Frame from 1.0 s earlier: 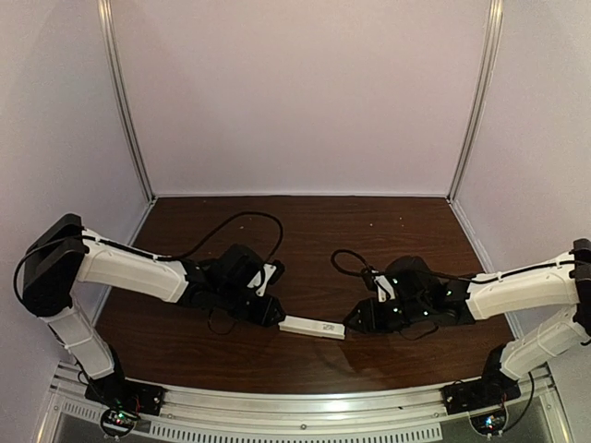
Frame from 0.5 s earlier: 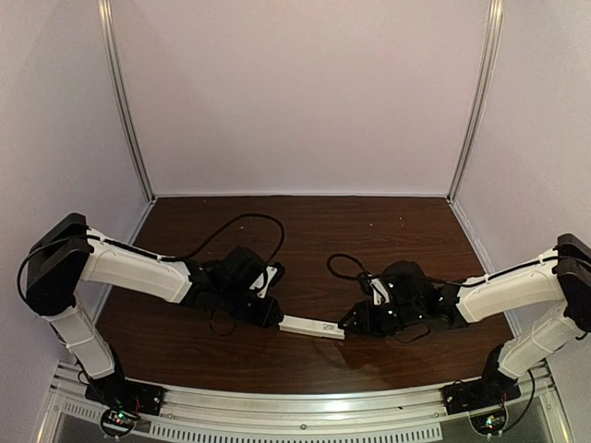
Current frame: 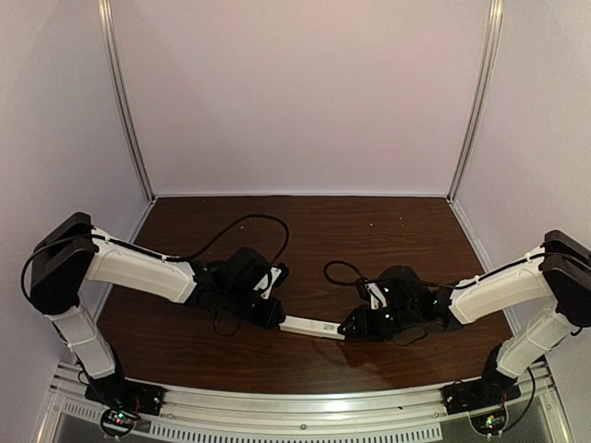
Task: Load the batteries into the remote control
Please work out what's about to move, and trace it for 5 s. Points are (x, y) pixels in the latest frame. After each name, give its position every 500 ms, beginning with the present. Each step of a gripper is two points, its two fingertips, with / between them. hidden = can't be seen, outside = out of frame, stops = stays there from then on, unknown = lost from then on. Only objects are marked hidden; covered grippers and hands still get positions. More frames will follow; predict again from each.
white remote control: (312, 328) (313, 328) (313, 327) (314, 327) (314, 327) (315, 327) (313, 327) (310, 328) (310, 328) (313, 324) (324, 295)
robot's left gripper: (280, 318)/(285, 320) (281, 318)/(284, 319) (281, 318)/(284, 319) (283, 319)/(285, 320) (284, 318)/(286, 319) (286, 321)/(294, 324) (279, 304)/(296, 317) (272, 313)/(283, 333) (282, 324)/(292, 345) (287, 330)/(292, 339) (302, 311)/(307, 321)
robot's right gripper: (339, 330)/(347, 332) (341, 331)/(346, 332) (341, 329)/(344, 330) (341, 330)/(344, 331) (342, 327)/(346, 329) (344, 324)/(350, 326) (336, 322)/(344, 324) (335, 317)/(339, 318) (335, 301)/(349, 304) (364, 279)/(378, 282) (372, 255)/(381, 257)

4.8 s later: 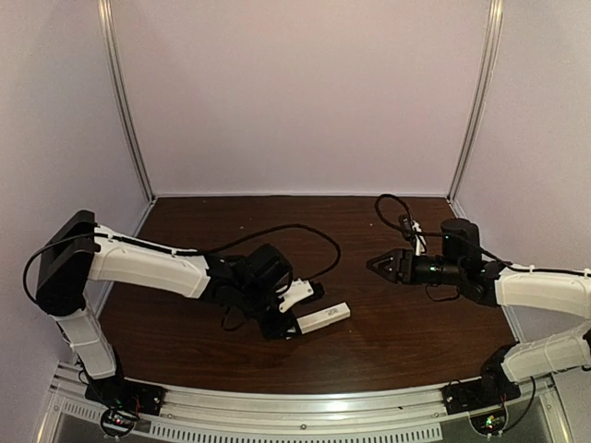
white remote control: (319, 320) (333, 245) (330, 231) (331, 224) (331, 224) (329, 238) (338, 272) (341, 307) (343, 327) (344, 335) (344, 335)
robot's left gripper: (295, 324)/(300, 334) (312, 262)/(315, 271) (312, 252)/(313, 260) (315, 248)/(315, 255) (315, 248)/(316, 255) (271, 217)/(279, 234) (228, 226)/(249, 231) (215, 232)/(239, 234) (212, 241)/(237, 242) (212, 246)/(237, 247) (216, 248)/(240, 247)
robot's right gripper: (368, 264)/(379, 266) (385, 223)/(386, 222) (365, 224)/(359, 219) (342, 219)/(339, 215) (339, 217)/(337, 214) (334, 225)/(336, 223) (335, 265)/(343, 262) (334, 302)/(342, 297) (333, 323)/(340, 317) (335, 332)/(342, 325) (316, 329)/(336, 312)

